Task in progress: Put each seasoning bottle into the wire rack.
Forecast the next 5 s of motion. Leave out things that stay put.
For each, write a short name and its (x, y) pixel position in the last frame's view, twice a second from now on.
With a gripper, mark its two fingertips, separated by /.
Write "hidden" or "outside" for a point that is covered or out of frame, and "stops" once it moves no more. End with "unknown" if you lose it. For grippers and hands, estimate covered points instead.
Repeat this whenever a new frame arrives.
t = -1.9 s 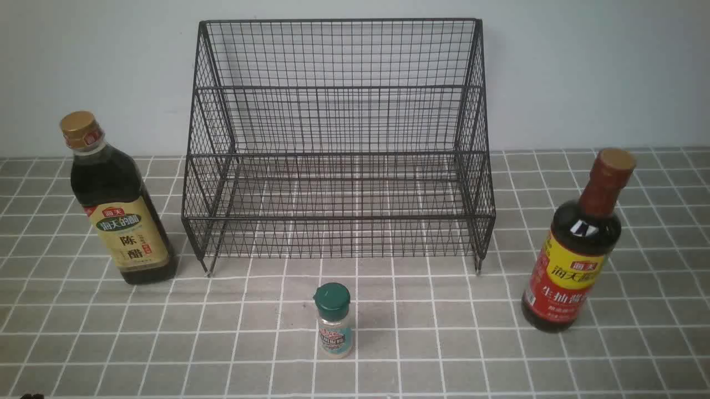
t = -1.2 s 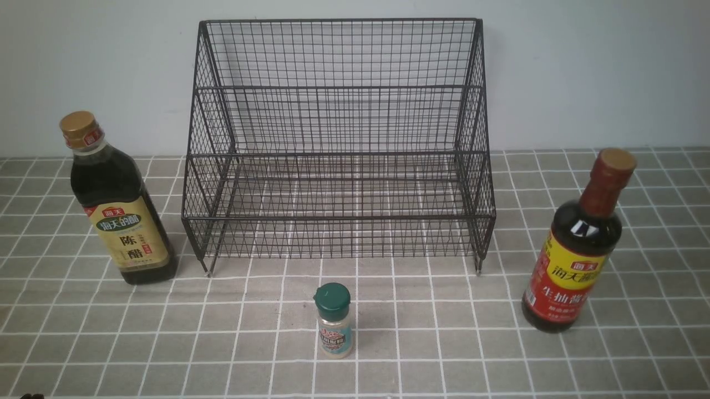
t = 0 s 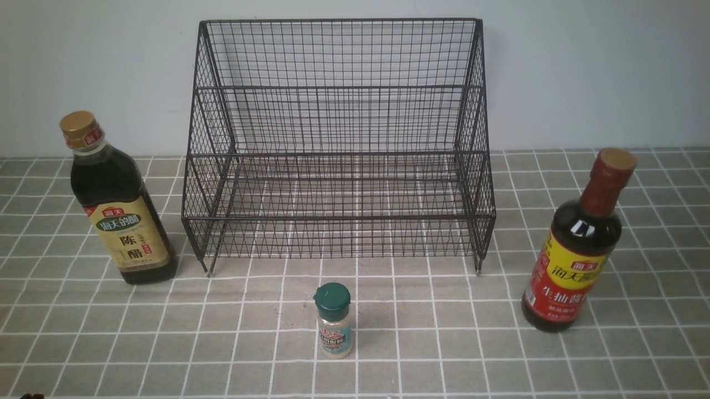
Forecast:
soy sauce bottle with red and yellow label: (576, 245) (576, 245) (576, 245) (582, 204) (572, 24) (466, 47) (446, 106) (438, 123) stops
robot's left gripper: outside outside outside outside outside outside outside outside outside outside (26, 370)/(26, 370)
robot's right gripper: outside (629, 127)/(662, 123) (569, 165)/(622, 159) (570, 167)/(597, 160) outside outside (429, 50)/(451, 46) (424, 38)/(460, 29) outside outside outside

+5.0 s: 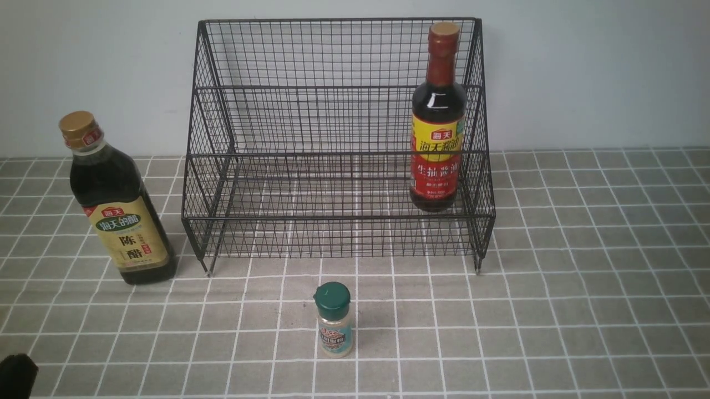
vinegar bottle with beige label: (118, 204) (118, 204) (118, 204) (110, 161) (96, 89) (83, 17) (172, 64) (231, 109) (241, 130) stops
robot's left gripper: (26, 370)/(26, 370) outside outside/(35, 158) (42, 129)/(107, 123) (84, 130)/(115, 127) outside outside (230, 56)/(256, 57) (219, 52)/(255, 55) (154, 111)/(185, 112) (284, 267)/(286, 267)

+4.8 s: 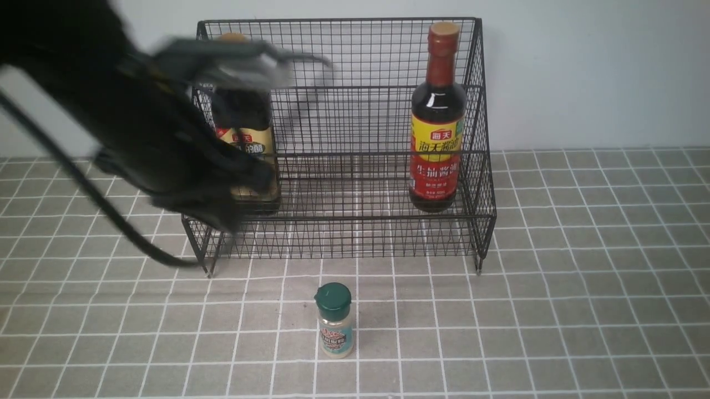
small shaker with green cap: (334, 320) (336, 320) (323, 320) (299, 275) (255, 161) (234, 197) (237, 215) stops
robot's left gripper: (232, 224)/(233, 224) (310, 300)/(342, 314) (315, 313)/(353, 331) (306, 270)/(335, 283) (217, 145)/(252, 147) (218, 193)/(249, 196) (221, 206)/(252, 211) (210, 201)/(249, 207) (212, 132)/(220, 133) (112, 156)/(112, 156) (63, 291)/(63, 291)

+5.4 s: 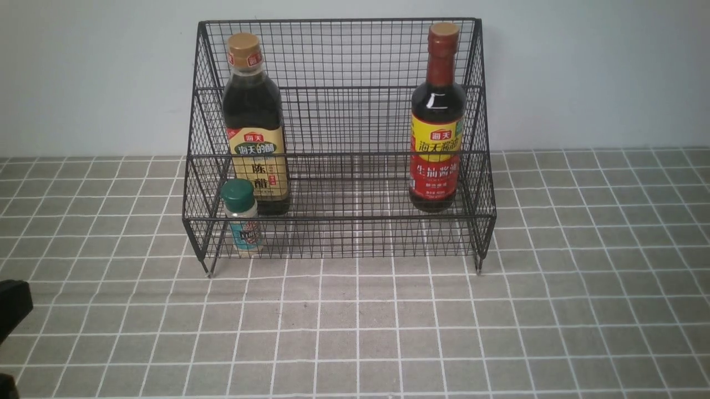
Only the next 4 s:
robot's left gripper: (27, 298)/(27, 298) (27, 298)/(27, 298) outside outside stops

